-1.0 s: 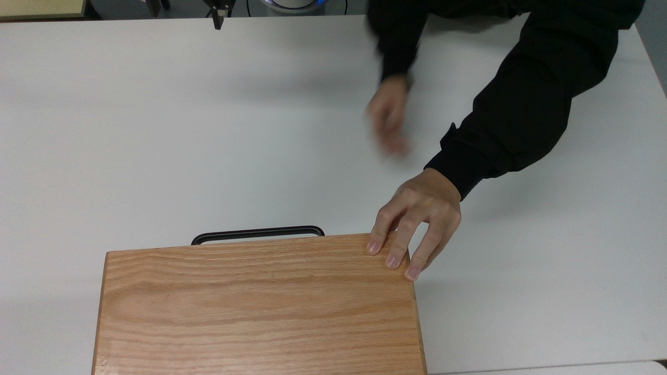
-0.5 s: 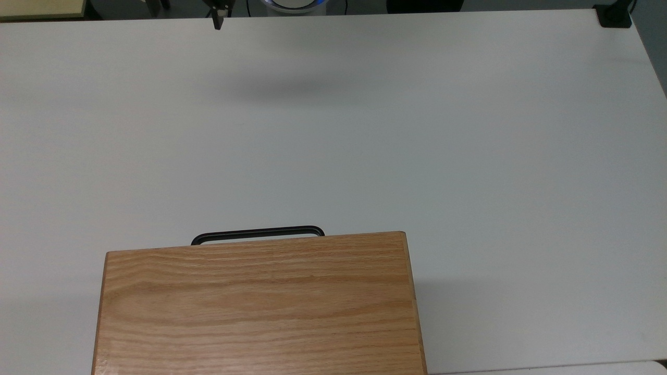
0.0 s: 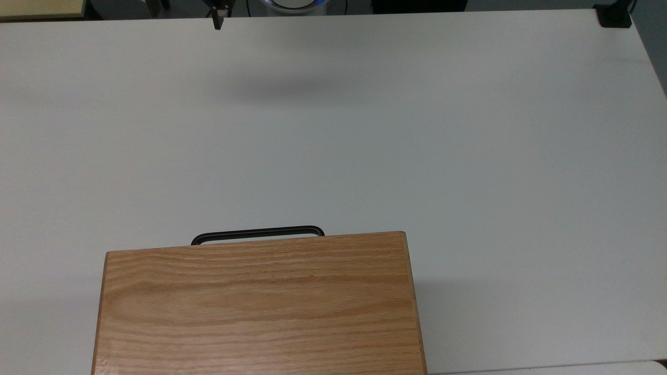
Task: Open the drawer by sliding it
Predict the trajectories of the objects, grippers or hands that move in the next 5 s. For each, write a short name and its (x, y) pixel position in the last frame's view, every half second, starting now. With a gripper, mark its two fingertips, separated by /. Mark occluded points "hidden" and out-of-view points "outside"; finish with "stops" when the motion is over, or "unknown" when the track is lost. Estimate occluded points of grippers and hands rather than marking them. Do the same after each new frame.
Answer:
wooden drawer with black handle: (260, 326) (260, 326) (260, 326) (260, 326) (260, 326) (260, 326) (260, 326) (260, 326) (260, 321) (260, 307) (260, 250)
gripper: (161, 13)/(218, 24) (161, 14)/(218, 24) (162, 39)/(219, 52) (192, 92)/(221, 120) (224, 153)/(224, 184) (248, 198)/(250, 225) (272, 215)/(277, 234) (262, 221)/(264, 236) (254, 235)/(254, 240) (254, 220)/(255, 225) (254, 160)/(256, 165)

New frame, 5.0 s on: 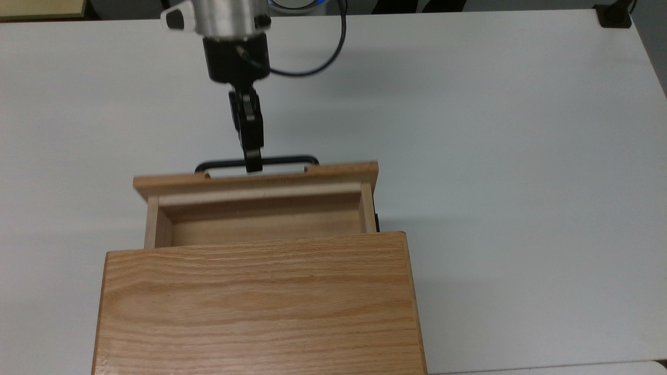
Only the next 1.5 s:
wooden drawer with black handle: (260, 253) (260, 202) (260, 185) (260, 182)
gripper: (254, 164)/(255, 169) (255, 116)/(257, 120) (268, 95)/(274, 103) (268, 39)/(307, 55)

